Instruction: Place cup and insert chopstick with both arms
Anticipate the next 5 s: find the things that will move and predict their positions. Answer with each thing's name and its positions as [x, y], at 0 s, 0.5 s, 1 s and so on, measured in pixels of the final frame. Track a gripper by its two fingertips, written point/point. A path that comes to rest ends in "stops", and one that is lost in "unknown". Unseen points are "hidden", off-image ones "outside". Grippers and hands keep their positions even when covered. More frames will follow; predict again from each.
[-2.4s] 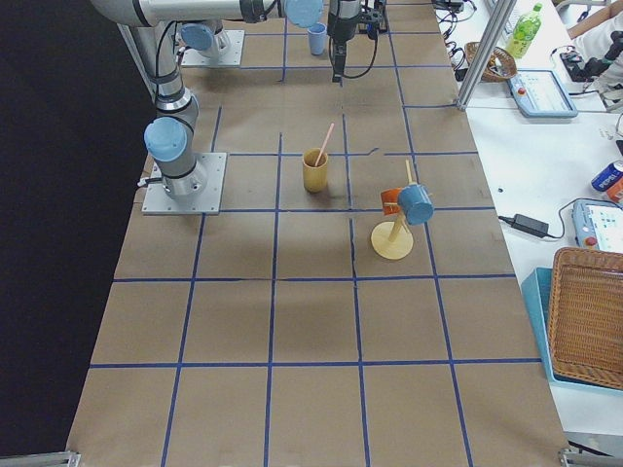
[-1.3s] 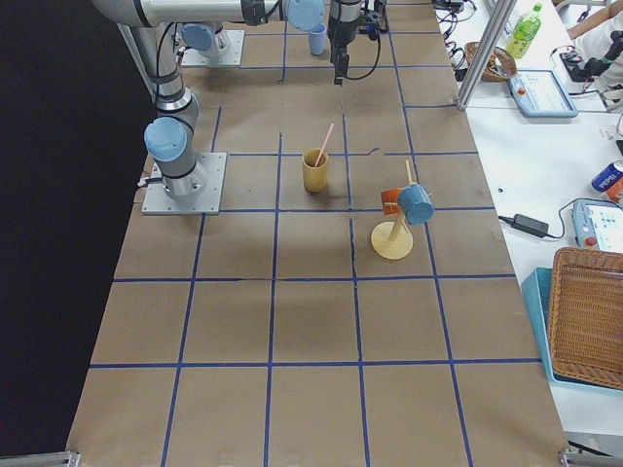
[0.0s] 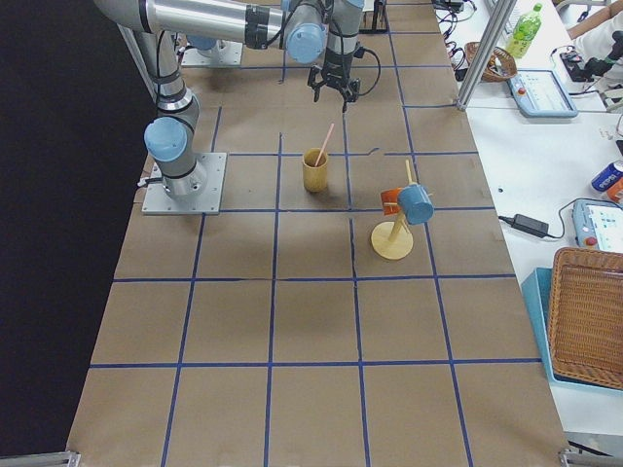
pink chopstick: [321, 153] [321, 153] [321, 153] [321, 153] [321, 153] [322, 153] [326, 153] [332, 147] [337, 135] [338, 121] [343, 105]
robot's left gripper: outside/[331, 2] [323, 10]/[324, 22] [319, 21]/[319, 33] [311, 29]/[312, 41] [311, 34]/[311, 39] [314, 35]/[314, 36] [327, 46]/[327, 47] [343, 70]/[343, 70] [341, 83]/[341, 84] [341, 88]/[341, 89] [341, 80]/[342, 90]
robot's right gripper: [317, 101]/[342, 111] [317, 114]/[341, 125] [318, 121]/[342, 131] [317, 123]/[341, 134] [319, 125]/[342, 135] [321, 128]/[339, 135] [331, 131]/[333, 133] [338, 126]/[341, 127] [342, 115]/[345, 116] [343, 97]/[345, 98] [351, 79]/[353, 80]

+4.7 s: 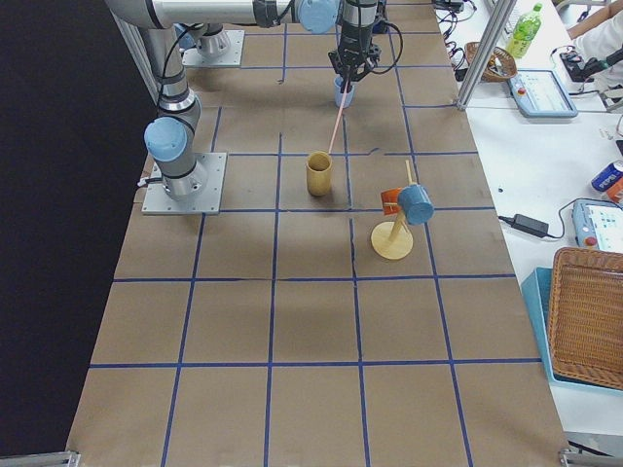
pink chopstick: [339, 116] [345, 99] [350, 83] [355, 67] [351, 53] [348, 44] [346, 57] [344, 70] [342, 82] [342, 87] [342, 88]
robot's left gripper: [340, 88]/[340, 90] [342, 70]/[344, 83] [344, 17]/[346, 30] outside/[342, 3] outside stops
robot's right gripper: [345, 90]/[347, 92] [354, 72]/[356, 73] [360, 58]/[362, 59] [358, 40]/[361, 41] [351, 14]/[354, 15] [349, 19]/[351, 20] [347, 24]/[349, 25] [343, 32]/[345, 33] [337, 27]/[352, 35] [341, 15]/[363, 25] [368, 35]/[392, 48]

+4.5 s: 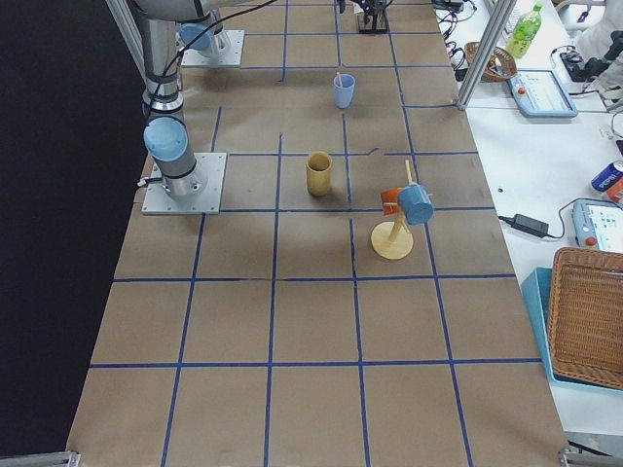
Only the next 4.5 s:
robot's left gripper: outside outside outside/[328, 0] outside outside/[327, 1] outside/[322, 3] outside/[315, 8] outside/[316, 3] outside/[316, 2] outside/[326, 2]
robot's right gripper: [341, 14]/[364, 24] [369, 38]/[393, 50] [352, 54]/[367, 73] [319, 76]/[329, 95] [313, 82]/[316, 102] [319, 73]/[320, 93] [320, 66]/[318, 87] stops

